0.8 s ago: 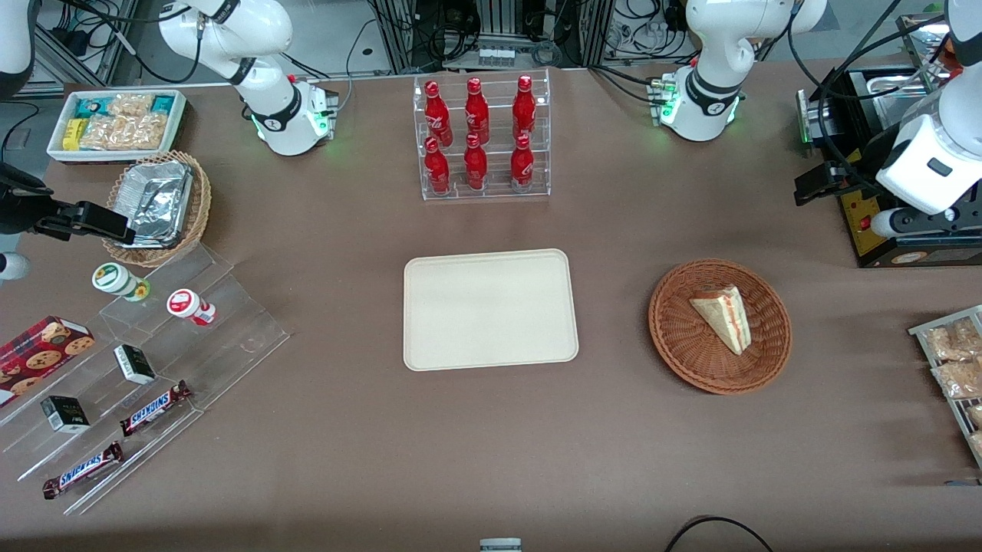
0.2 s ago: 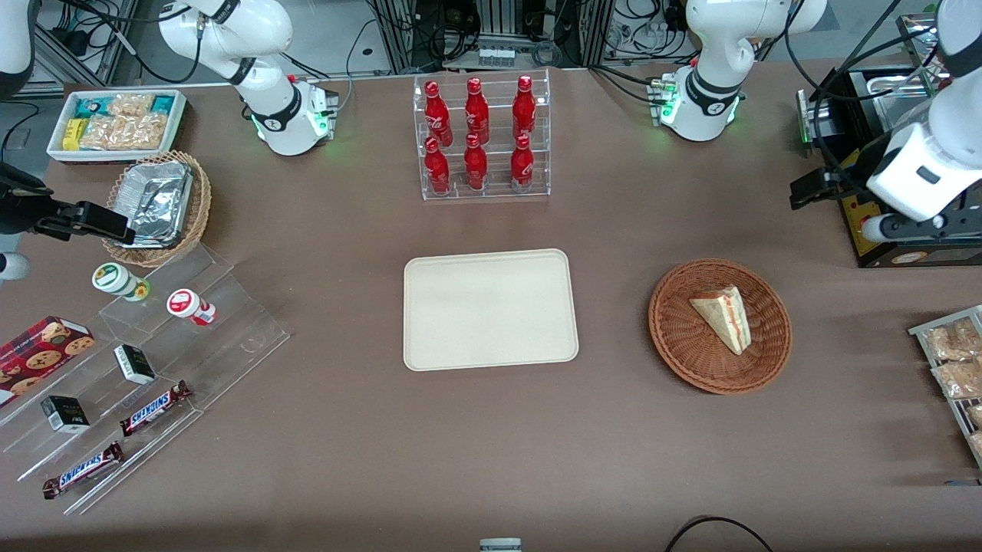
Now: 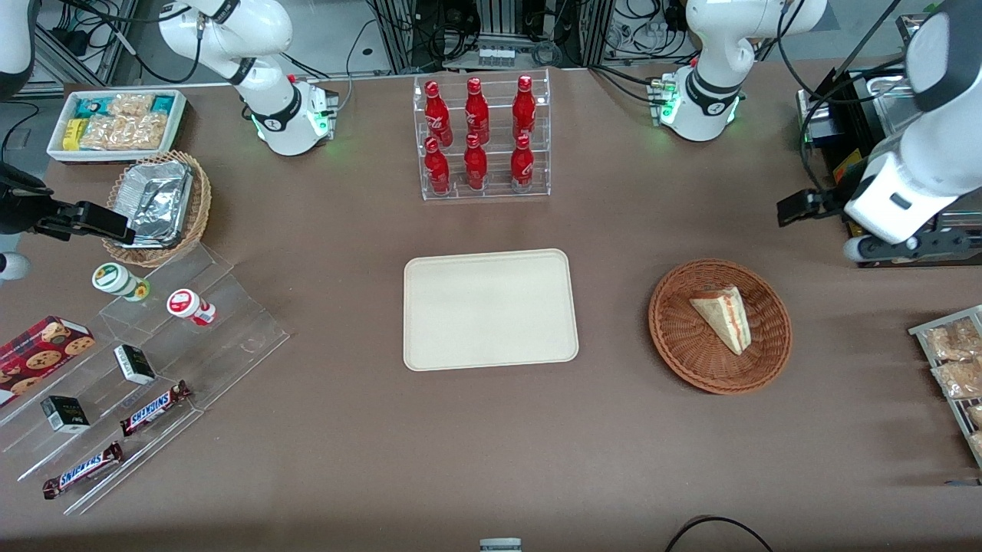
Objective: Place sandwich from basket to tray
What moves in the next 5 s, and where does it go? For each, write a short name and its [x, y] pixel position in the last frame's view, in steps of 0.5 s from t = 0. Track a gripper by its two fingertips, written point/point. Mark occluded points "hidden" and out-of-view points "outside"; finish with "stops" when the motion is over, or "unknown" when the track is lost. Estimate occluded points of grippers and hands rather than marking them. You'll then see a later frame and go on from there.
triangular sandwich: [724, 317] [724, 317] [724, 317] [724, 317] [724, 317] [724, 317] [724, 317] [709, 310] [666, 306] [584, 306] [512, 304]
gripper: [782, 221]/[839, 216] [751, 255]/[802, 250] [734, 277]/[780, 273] [730, 303]/[768, 285] [719, 312]/[752, 289] [712, 313]/[744, 290] [712, 313]/[735, 297] [716, 301]/[725, 295] [676, 290]/[683, 287] [581, 285]/[588, 284] [506, 286]/[513, 285]

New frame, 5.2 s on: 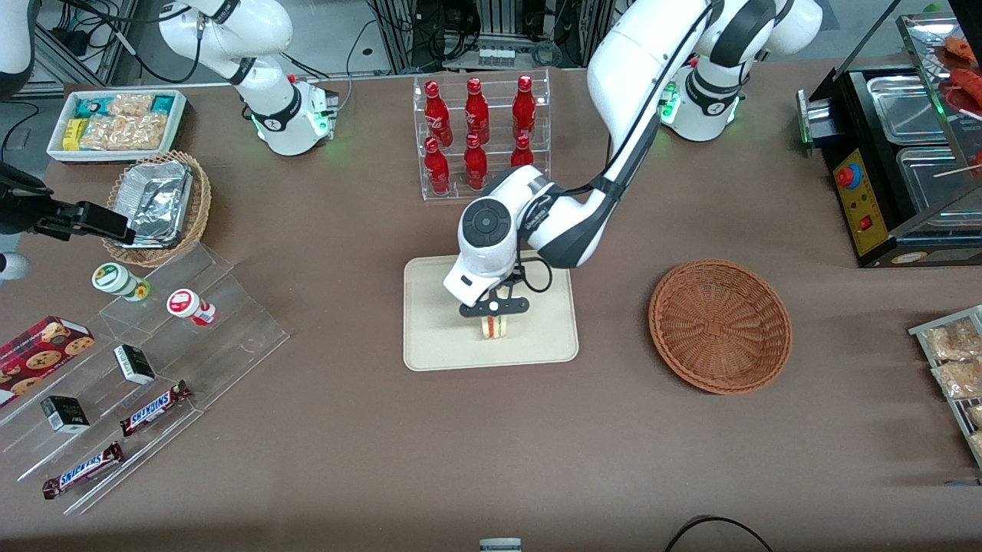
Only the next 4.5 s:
gripper: [490, 288]/[496, 288] [487, 294]/[493, 293] [484, 296]/[499, 293] [465, 295]/[507, 288] [484, 288]/[531, 283] [580, 297]/[632, 296] [675, 278]/[729, 283] [750, 239]/[806, 245] [794, 200]/[853, 203] [812, 203]/[872, 205]

